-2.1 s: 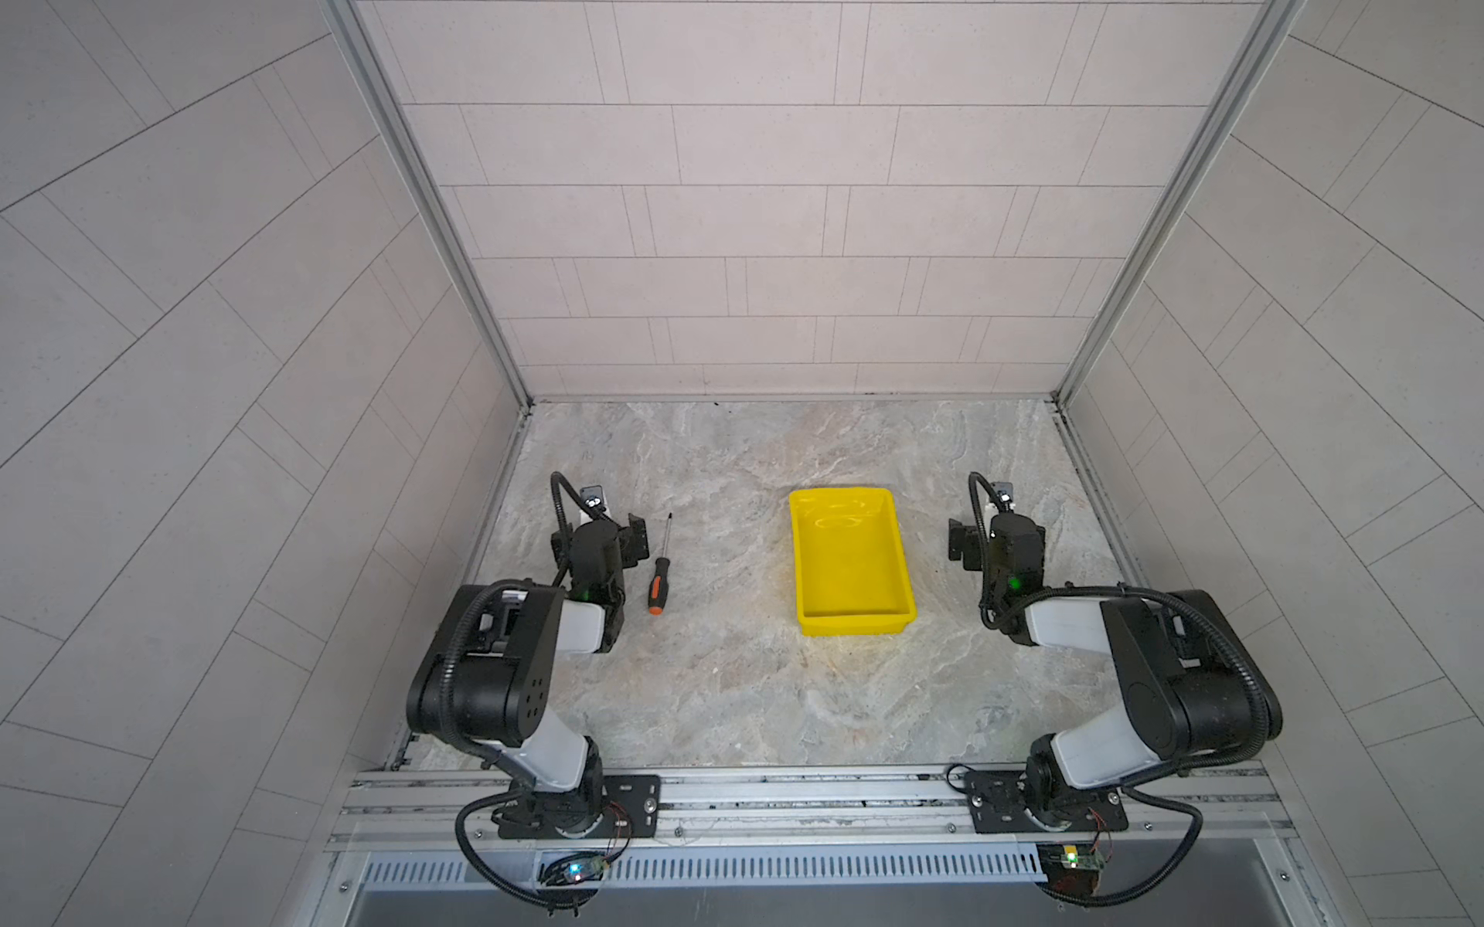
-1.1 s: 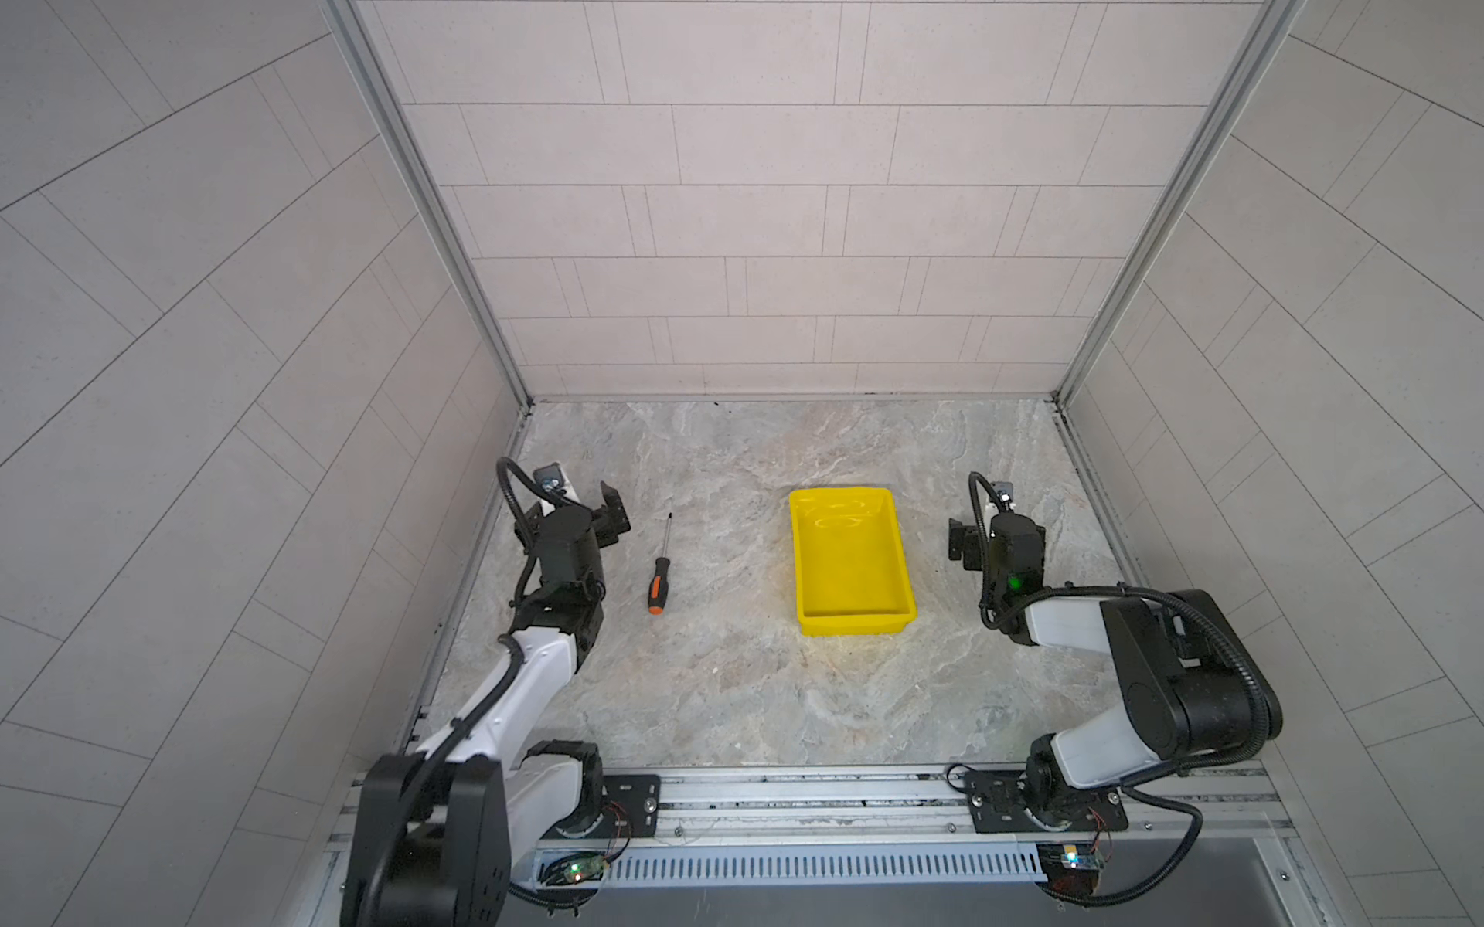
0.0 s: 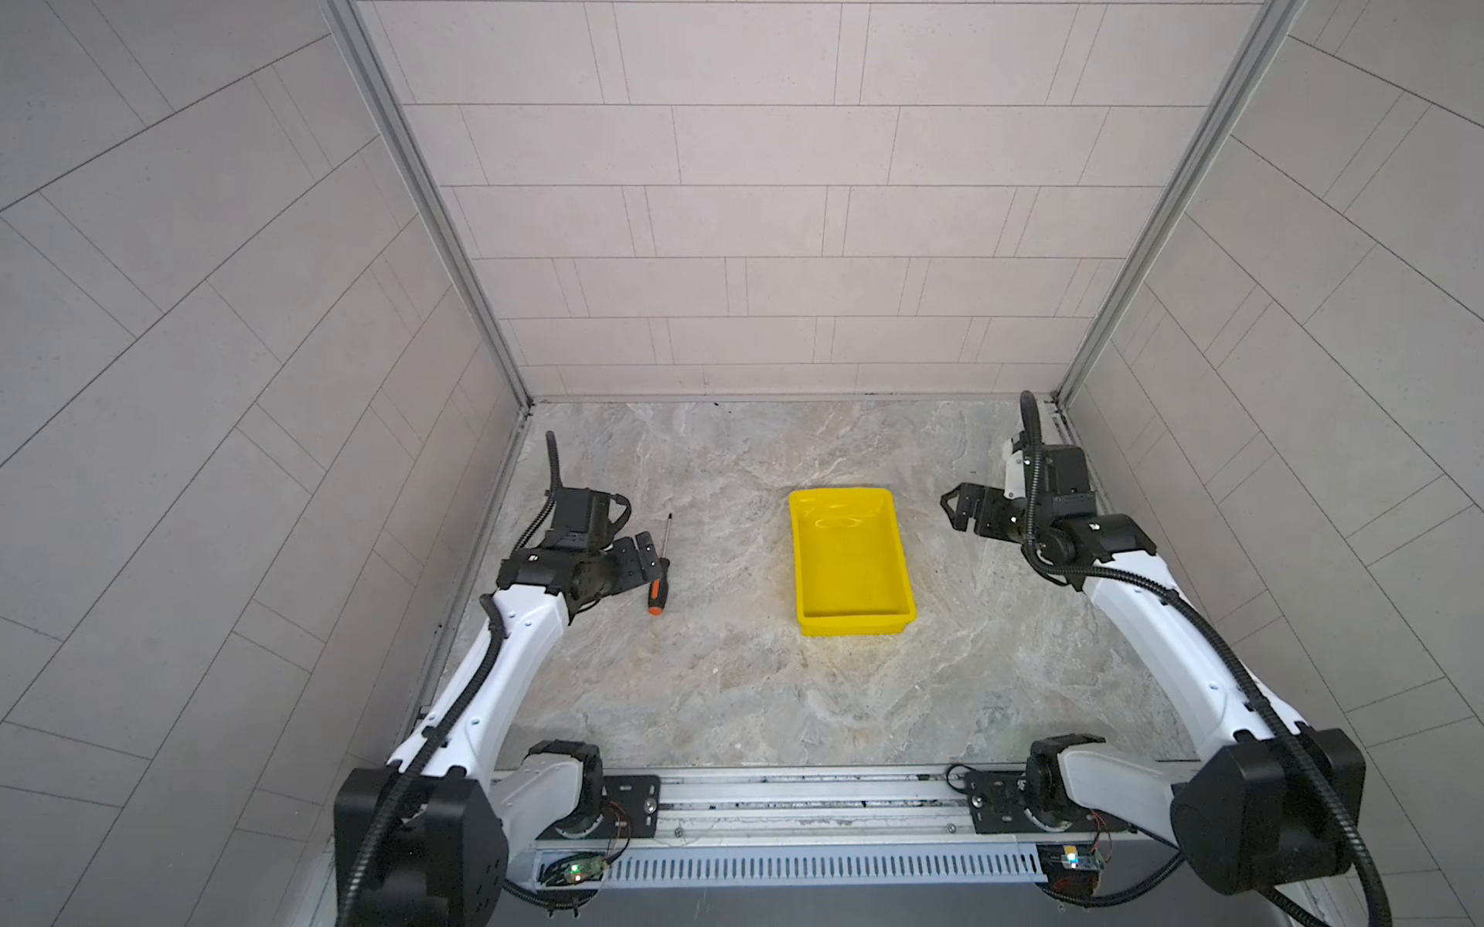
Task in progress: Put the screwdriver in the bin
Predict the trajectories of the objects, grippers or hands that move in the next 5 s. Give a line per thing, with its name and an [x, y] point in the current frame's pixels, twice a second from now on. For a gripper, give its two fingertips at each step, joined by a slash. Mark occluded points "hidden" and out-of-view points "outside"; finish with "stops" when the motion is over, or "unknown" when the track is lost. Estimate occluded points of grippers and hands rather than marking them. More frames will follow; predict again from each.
black and orange screwdriver: [661, 568] [661, 568] [661, 568] [663, 567] [666, 563] [670, 555] [717, 535] [792, 545] [839, 554] [848, 561] [850, 567]
left gripper: [608, 575]/[663, 568] [628, 582]/[682, 577] [636, 586]/[677, 586] [650, 586]/[673, 586] [654, 581]/[675, 581] [658, 573]/[679, 573] [704, 552]/[724, 554] [775, 561]/[795, 567] [821, 567]/[839, 577] [829, 575]/[848, 584] [826, 576]/[852, 587]
right gripper: [941, 501]/[1002, 496] [948, 545]/[1004, 538] [958, 562]/[1014, 555] [970, 573]/[1023, 566] [978, 575]/[1032, 571] stops

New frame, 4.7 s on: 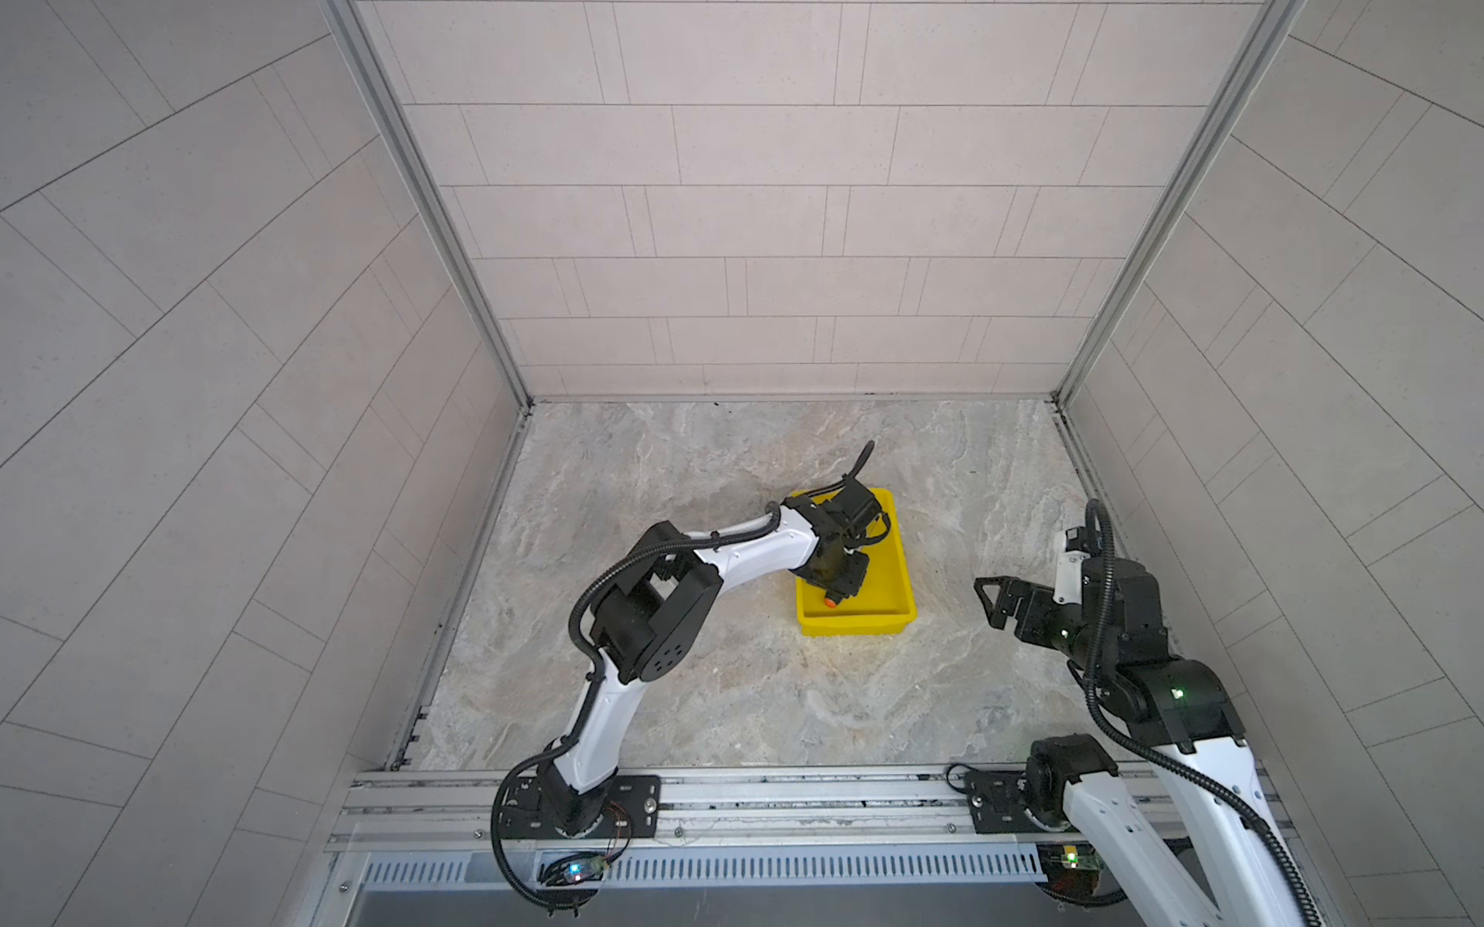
left gripper: [832, 577]/[851, 586] [820, 574]/[854, 588] [818, 556]/[864, 575] [774, 526]/[829, 539] [694, 511]/[762, 515] [609, 519]/[686, 516] [550, 522]/[627, 510] [550, 525]/[624, 512] [566, 533]/[636, 523] [572, 521]/[642, 514] [570, 521]/[640, 514]
right gripper: [974, 582]/[1032, 582] [974, 582]/[1032, 582] [974, 582]/[1032, 582] [975, 582]/[1033, 582] [983, 570]/[1043, 573] [980, 534]/[1045, 538] [963, 510]/[1032, 511] [953, 521]/[1020, 521] stops

